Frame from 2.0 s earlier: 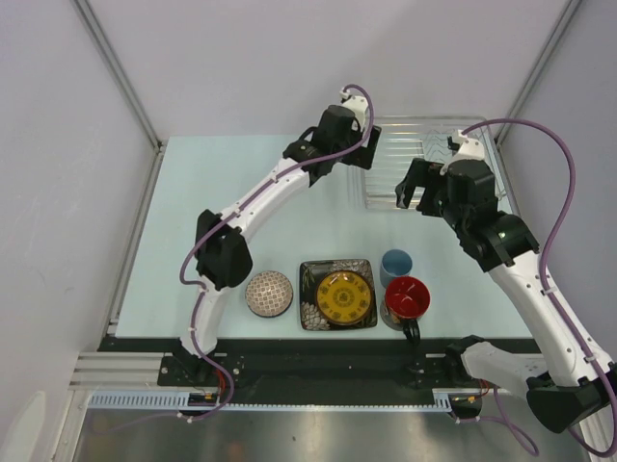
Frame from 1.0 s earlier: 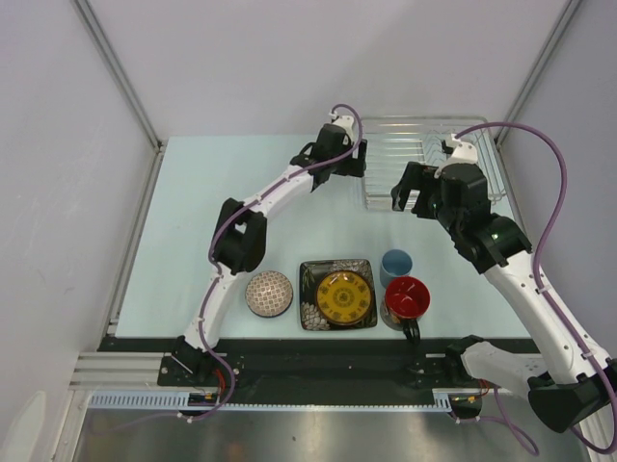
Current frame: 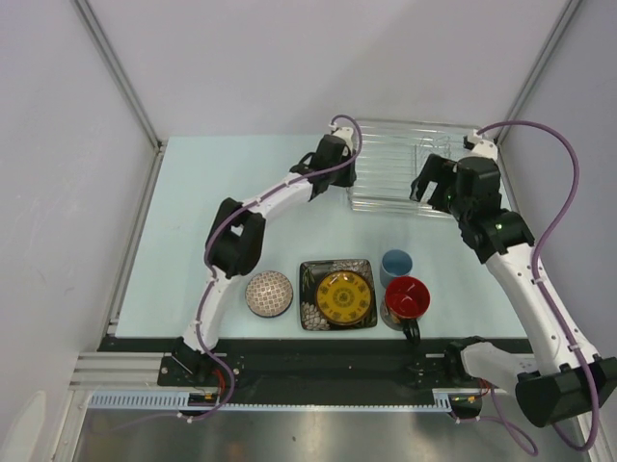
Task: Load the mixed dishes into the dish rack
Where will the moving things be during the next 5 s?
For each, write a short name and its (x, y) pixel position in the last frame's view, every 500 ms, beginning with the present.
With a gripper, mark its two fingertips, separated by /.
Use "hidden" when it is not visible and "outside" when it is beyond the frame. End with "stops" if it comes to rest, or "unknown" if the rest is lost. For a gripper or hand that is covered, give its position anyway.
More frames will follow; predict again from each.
wire dish rack: (418, 167) (376, 181) (358, 188) (345, 193) (335, 198) (326, 199) stops
robot's left gripper: (348, 177)/(354, 177) (294, 196)/(298, 196) (277, 208)/(281, 209) (265, 218)/(268, 218) (256, 229)/(259, 229) (249, 234)/(252, 235) (228, 186)/(247, 189) (205, 219)/(228, 227) (203, 228)/(225, 235) stops
robot's right gripper: (415, 184)/(449, 193) (427, 189)/(458, 202) (404, 190)/(430, 202) (391, 179)/(416, 190) (375, 180)/(399, 189) (365, 167)/(391, 175) (384, 175)/(414, 182) (308, 199)/(337, 192) (276, 281)/(297, 268) (276, 292)/(293, 279) (282, 289)/(288, 285)

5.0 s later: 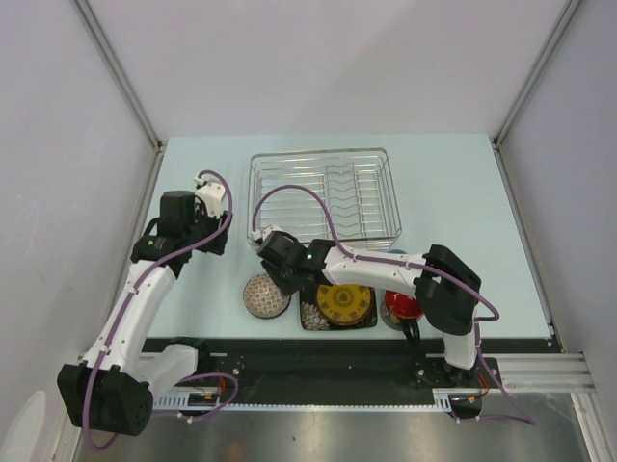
brown patterned bowl: (266, 295) (266, 297) (271, 294) (271, 252) (343, 157) (363, 170) (378, 164) (372, 169) (370, 179) stops
robot's right gripper: (282, 289)/(288, 284) (285, 283)/(285, 283) (289, 278)/(289, 278) (289, 241)/(289, 241) (367, 148)/(367, 148) (381, 159)/(381, 159) (386, 156)/(386, 156) (373, 161)/(373, 161) (373, 171)/(373, 171) (365, 181)/(382, 168) (321, 194)/(349, 177)

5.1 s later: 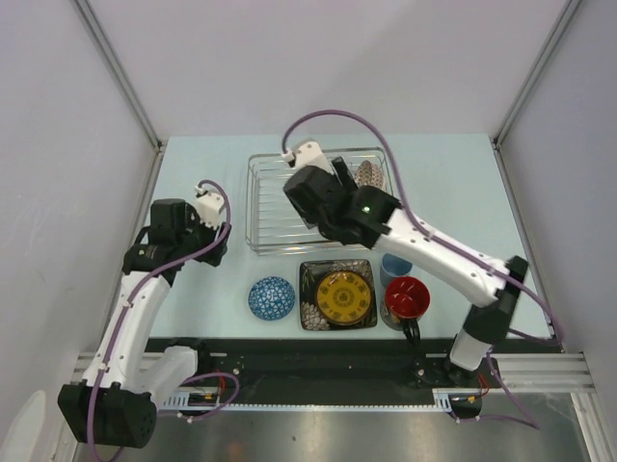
blue patterned bowl: (271, 298) (271, 298) (271, 298) (270, 299) (270, 302) (274, 271) (280, 234) hidden (377, 209) (374, 213) (373, 215)
robot's right gripper: (317, 205)/(345, 189) (292, 289)/(311, 277) (280, 298)/(296, 288) (280, 300)/(294, 292) (287, 301)/(290, 299) (298, 284)/(298, 284) (354, 187)/(354, 186) (404, 191)/(404, 191) (398, 190)/(398, 190) (392, 205)/(393, 205) (380, 217)/(395, 205)

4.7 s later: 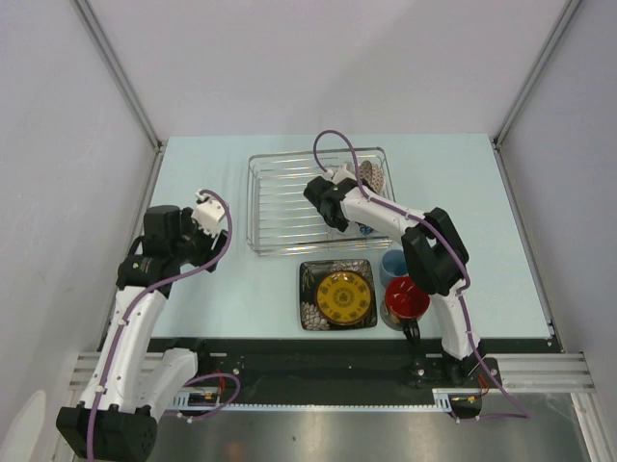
round yellow plate: (343, 297) (343, 297) (343, 297) (343, 297) (343, 297) (342, 298) (329, 301) (315, 305) stops
square black floral plate: (337, 295) (337, 295) (337, 295) (337, 295) (337, 295) (336, 295) (323, 298) (309, 301) stops
robot's left gripper: (201, 237)/(222, 251) (200, 237)/(222, 251) (204, 237)/(225, 251) (205, 233)/(226, 247) (204, 232)/(225, 247) (204, 232)/(225, 247) (203, 232)/(224, 248) (205, 236)/(225, 252) (248, 257)/(260, 277) (267, 268)/(274, 291) (271, 280)/(277, 302)
robot's right gripper: (386, 211)/(392, 206) (375, 211)/(393, 200) (346, 255)/(370, 243) (338, 285)/(362, 273) (349, 295)/(374, 287) (349, 298)/(375, 291) (337, 306)/(362, 297) (319, 305)/(344, 295) (316, 299)/(341, 292) (320, 304)/(344, 299) (318, 301)/(342, 298)

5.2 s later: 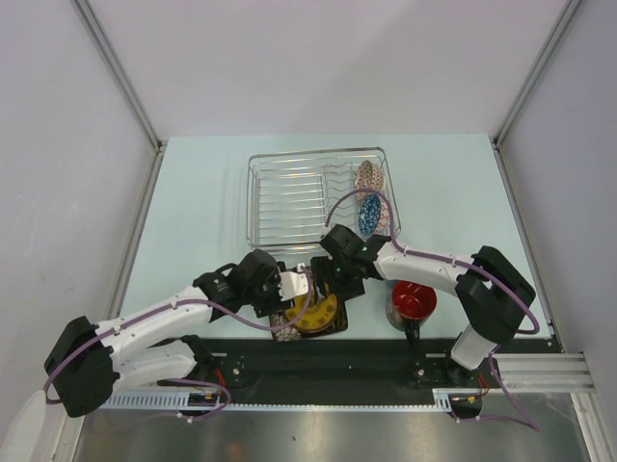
round yellow plate: (311, 305) (310, 306) (310, 305) (309, 305) (309, 306) (310, 309) (311, 309) (310, 303) (315, 292) (315, 213) (318, 160)
robot's left gripper: (272, 282)/(277, 304) (276, 282)/(281, 305) (274, 289)/(275, 312) (282, 294)/(281, 317) (287, 298)/(285, 321) (286, 299)/(284, 322) (291, 297)/(289, 320) (292, 294)/(291, 317) (284, 266)/(289, 291) (231, 221)/(248, 244) (224, 233)/(241, 254)
robot's right gripper: (317, 302)/(340, 299) (316, 301)/(339, 299) (316, 300)/(338, 298) (314, 298)/(336, 297) (315, 294)/(330, 293) (324, 312)/(335, 311) (322, 322)/(333, 320) (320, 309)/(323, 309) (324, 304)/(326, 304) (323, 216)/(326, 214) (328, 153)/(328, 150)

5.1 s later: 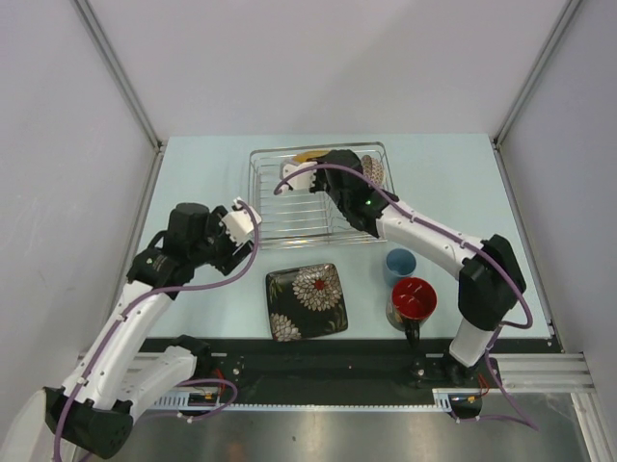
round yellow plate: (319, 158) (328, 168) (333, 175) (335, 176) (338, 178) (339, 181) (339, 182) hidden (339, 182) stops
robot's left gripper: (225, 233)/(242, 254) (227, 233)/(244, 253) (227, 233)/(244, 253) (227, 233)/(244, 252) (227, 232)/(244, 252) (227, 232)/(244, 252) (227, 232)/(244, 252) (227, 232)/(244, 252) (222, 235)/(238, 256) (219, 266)/(230, 288) (236, 281)/(241, 305)
robot's right gripper: (332, 154)/(333, 151) (344, 157)/(344, 155) (345, 171)/(345, 168) (344, 167)/(344, 165) (354, 171)/(354, 169) (348, 177)/(349, 174) (347, 182)/(360, 154) (336, 182)/(352, 154) (330, 204)/(358, 185) (333, 281)/(357, 275) (323, 302)/(345, 297)

